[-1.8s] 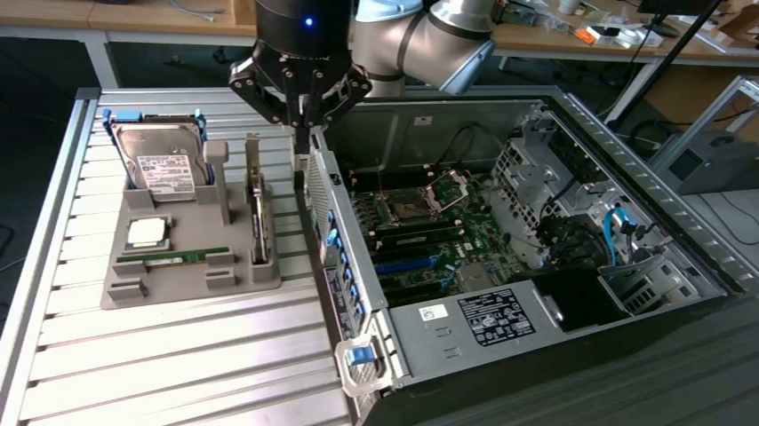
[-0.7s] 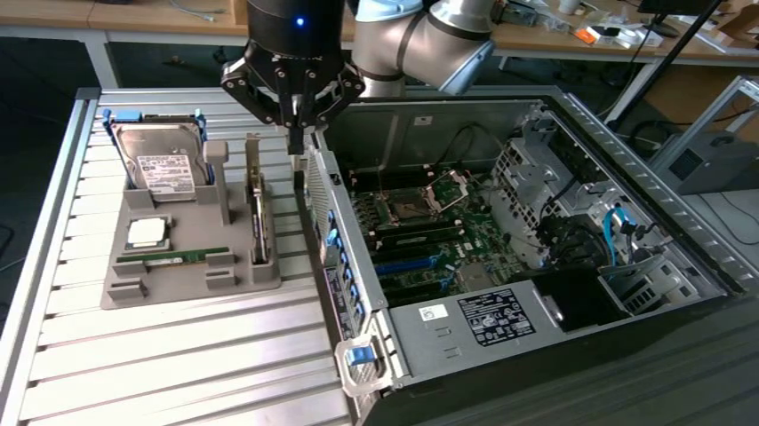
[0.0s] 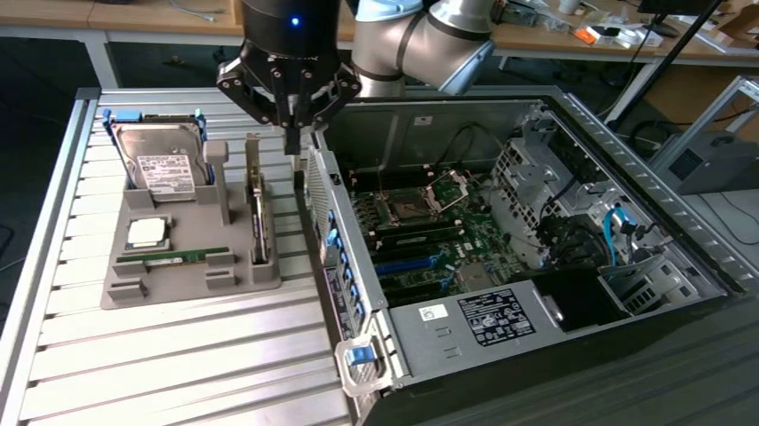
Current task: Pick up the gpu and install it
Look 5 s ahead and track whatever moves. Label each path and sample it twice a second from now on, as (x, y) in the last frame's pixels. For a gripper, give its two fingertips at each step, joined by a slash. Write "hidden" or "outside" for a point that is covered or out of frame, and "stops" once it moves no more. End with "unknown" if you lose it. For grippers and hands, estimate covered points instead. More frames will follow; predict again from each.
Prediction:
gripper: (291, 147)/(291, 147) (288, 147)/(288, 147) (284, 148)/(284, 148) (282, 148)/(281, 148) (278, 148)/(278, 148) (276, 148)/(276, 148) (276, 148)/(276, 148) (276, 148)/(276, 148) (280, 148)/(273, 148) (295, 147)/(257, 148) (295, 147)/(257, 148)

